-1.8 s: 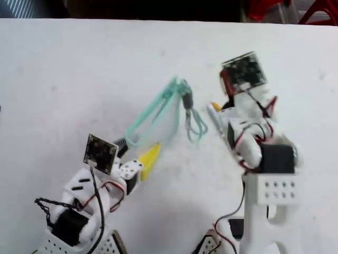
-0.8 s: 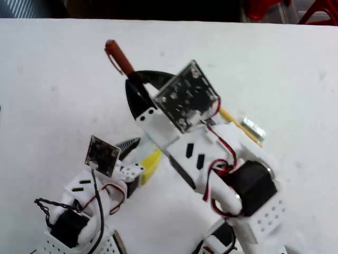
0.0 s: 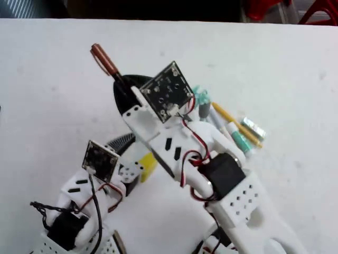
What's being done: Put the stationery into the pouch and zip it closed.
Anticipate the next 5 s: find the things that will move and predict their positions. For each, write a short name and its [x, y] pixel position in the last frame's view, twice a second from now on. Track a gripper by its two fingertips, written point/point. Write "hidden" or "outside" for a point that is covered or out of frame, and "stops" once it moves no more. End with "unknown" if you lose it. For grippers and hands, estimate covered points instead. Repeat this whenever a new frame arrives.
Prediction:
mesh pouch with teal trim: [167, 123] [169, 124] [166, 121] [160, 116] [153, 116] [152, 116] [157, 116] [163, 118] [163, 118] [160, 117] [156, 116]
black pen with brown cap: [122, 83] [143, 97] [156, 101] [164, 122] [140, 104] [140, 106] [142, 109] hidden hidden hidden hidden
left gripper: [137, 132]/[158, 147] [139, 127]/[158, 143] [137, 126]/[157, 138] [132, 124]/[152, 128] [136, 132]/[159, 148] [135, 131]/[157, 147] [132, 129]/[154, 144] [135, 130]/[157, 145] [137, 129]/[159, 142] [137, 127]/[159, 135] [133, 125]/[155, 130]
right gripper: [115, 81]/[124, 75] [134, 96]/[144, 89] [147, 98]/[159, 91] [154, 113]/[163, 107] [133, 98]/[142, 93] [133, 102]/[142, 97] [136, 108]/[145, 102] [138, 111]/[158, 98] [151, 101]/[173, 88] [171, 84]/[186, 78] [200, 92]/[212, 88]

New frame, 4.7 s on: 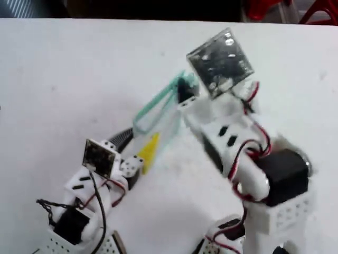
mesh pouch with teal trim: [159, 116] [153, 115] stops
white and lavender pen: hidden [226, 132] [226, 132] [226, 132] [226, 132] [226, 132] [224, 133] [226, 133] [229, 131] [233, 129] [220, 122]
left gripper: [136, 126]/[159, 133] [130, 124]/[152, 128] stops
right gripper: [180, 78]/[191, 74] [214, 101]/[227, 97] [213, 116]/[228, 111] [212, 121]/[226, 116] [213, 122]/[226, 117] [214, 122]/[225, 118] [216, 122]/[223, 119] [217, 122]/[225, 119] [222, 120]/[229, 117] [226, 118]/[234, 115] [212, 114]/[221, 110]

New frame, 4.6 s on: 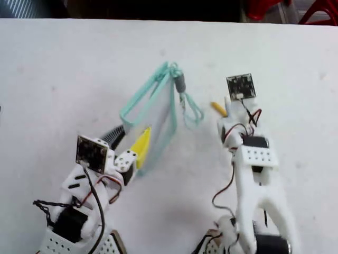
mesh pouch with teal trim: [151, 115] [151, 115] [151, 115] [155, 115] [165, 116] stops
white and lavender pen: [234, 129] [216, 121] [199, 113] [213, 107] [158, 72] [131, 73] [128, 76] [152, 102] [160, 103] [168, 104] [174, 105]
left gripper: [128, 123]/[151, 126] [128, 124]/[150, 127] [128, 124]/[149, 127] [133, 125]/[155, 131] [142, 131]/[163, 139] stops
right gripper: [227, 118]/[235, 115] [208, 113]/[217, 109] [190, 108]/[200, 104] [205, 97]/[216, 92] [146, 62]/[157, 54] [118, 67]/[128, 58] [116, 72]/[127, 65] [140, 95]/[152, 87] [150, 98]/[161, 90] [159, 100]/[170, 93] [168, 100]/[180, 94]

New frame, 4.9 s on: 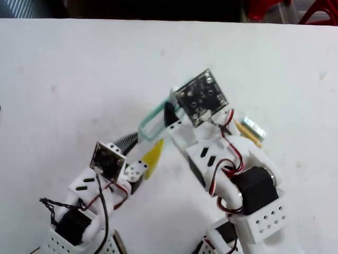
yellow pen: [237, 125] hidden hidden hidden [237, 125] [235, 125] [233, 126] [228, 129] [230, 123] [232, 118] [222, 104]
green and white glue stick: hidden hidden hidden hidden [241, 143] [241, 143] hidden [204, 159] stops
right gripper: [166, 102]/[178, 96] [174, 93]/[186, 88] [182, 84]/[193, 80] [189, 76]/[201, 71] [230, 95]/[243, 92] [218, 109]/[232, 106] [219, 115]/[229, 111] [219, 113]/[226, 111] [222, 108]/[228, 105] [224, 102]/[231, 100] [212, 92]/[219, 88]

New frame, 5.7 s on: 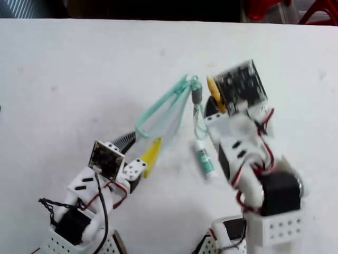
yellow pen: [222, 107] [223, 111] [224, 114] [197, 90] [171, 64] [164, 78] [160, 102] [155, 126] [147, 130] [150, 133] [151, 135]
left gripper: [140, 130]/[162, 137] [140, 130]/[162, 137] [140, 130]/[162, 137] [140, 130]/[162, 137] [140, 130]/[162, 137] [140, 130]/[162, 137] [140, 130]/[162, 137] [140, 130]/[162, 137] [135, 128]/[156, 135] [135, 133]/[158, 143] [137, 134]/[160, 144]
right gripper: [211, 96]/[220, 92] [213, 102]/[227, 97] [216, 108]/[235, 103] [192, 74]/[208, 71] [168, 43]/[181, 43] [160, 56]/[172, 56] [153, 83]/[165, 77] [152, 92]/[174, 77] [157, 91]/[171, 82] [204, 91]/[211, 88] [240, 109]/[252, 107]

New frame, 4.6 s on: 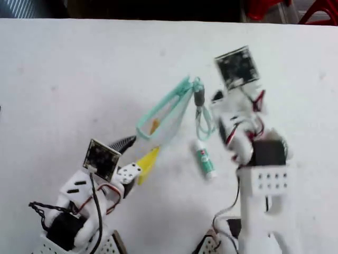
shiny light blue eraser: hidden hidden hidden [255, 132] hidden [233, 106] [219, 116] [224, 119] [211, 116] [193, 113] [179, 110]
right gripper: [219, 91]/[227, 88] [246, 114]/[258, 112] [245, 128]/[264, 123] [248, 129]/[260, 125] [244, 113]/[256, 109] [229, 104]/[241, 99] [209, 112]/[222, 107] [213, 114]/[227, 109] [199, 112]/[213, 104] [179, 108]/[194, 98] [163, 106]/[178, 94]

